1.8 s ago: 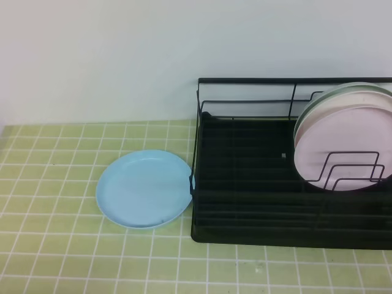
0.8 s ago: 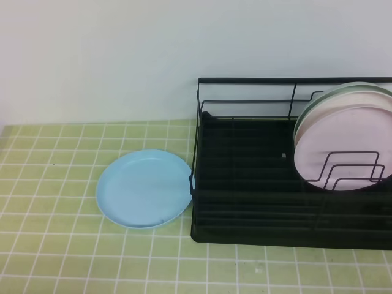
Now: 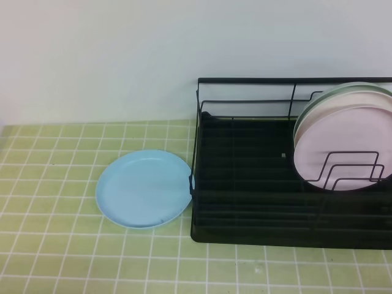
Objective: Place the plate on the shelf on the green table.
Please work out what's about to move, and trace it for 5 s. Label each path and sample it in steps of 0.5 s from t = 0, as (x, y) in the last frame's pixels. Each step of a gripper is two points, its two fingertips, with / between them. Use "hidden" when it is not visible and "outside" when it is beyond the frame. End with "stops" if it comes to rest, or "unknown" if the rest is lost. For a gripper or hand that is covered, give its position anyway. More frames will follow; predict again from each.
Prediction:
left gripper: outside outside outside outside outside outside outside (103, 149)/(109, 167) (106, 157)/(108, 174) (112, 171)/(105, 185) (116, 179)/(104, 192)

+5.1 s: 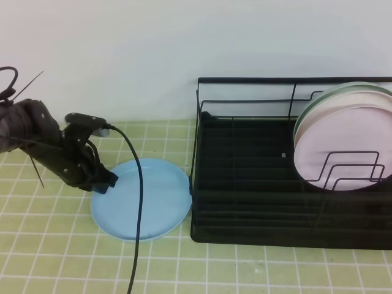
light blue plate: (141, 199) (119, 122) (109, 53) (272, 92) (391, 102) (391, 36) (383, 32) (366, 86) (358, 108) (357, 125) (351, 148)
left gripper: (117, 179)/(104, 192) (79, 102)/(72, 115) (55, 32)/(53, 43) (228, 74)/(228, 38) (352, 96)/(356, 30) (346, 59)/(356, 10) (237, 22)/(226, 0) (99, 83)/(60, 30) (98, 150)/(59, 79) (109, 169)/(73, 96) (109, 170)/(74, 96)
right gripper: outside outside outside outside outside outside outside (379, 77)/(386, 75) (372, 88)/(380, 85) (370, 103)/(376, 97) (366, 113)/(369, 99)

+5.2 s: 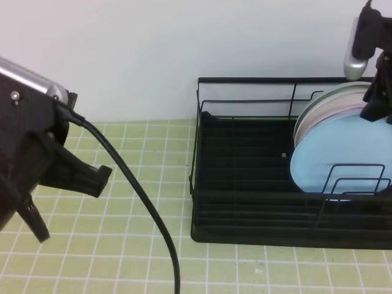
left gripper: (108, 171)/(74, 96) (44, 162)/(15, 73) (28, 163)/(5, 75) (20, 165)/(2, 80) (15, 167)/(0, 83) (15, 167)/(0, 83) (15, 167)/(0, 83) outside outside outside outside

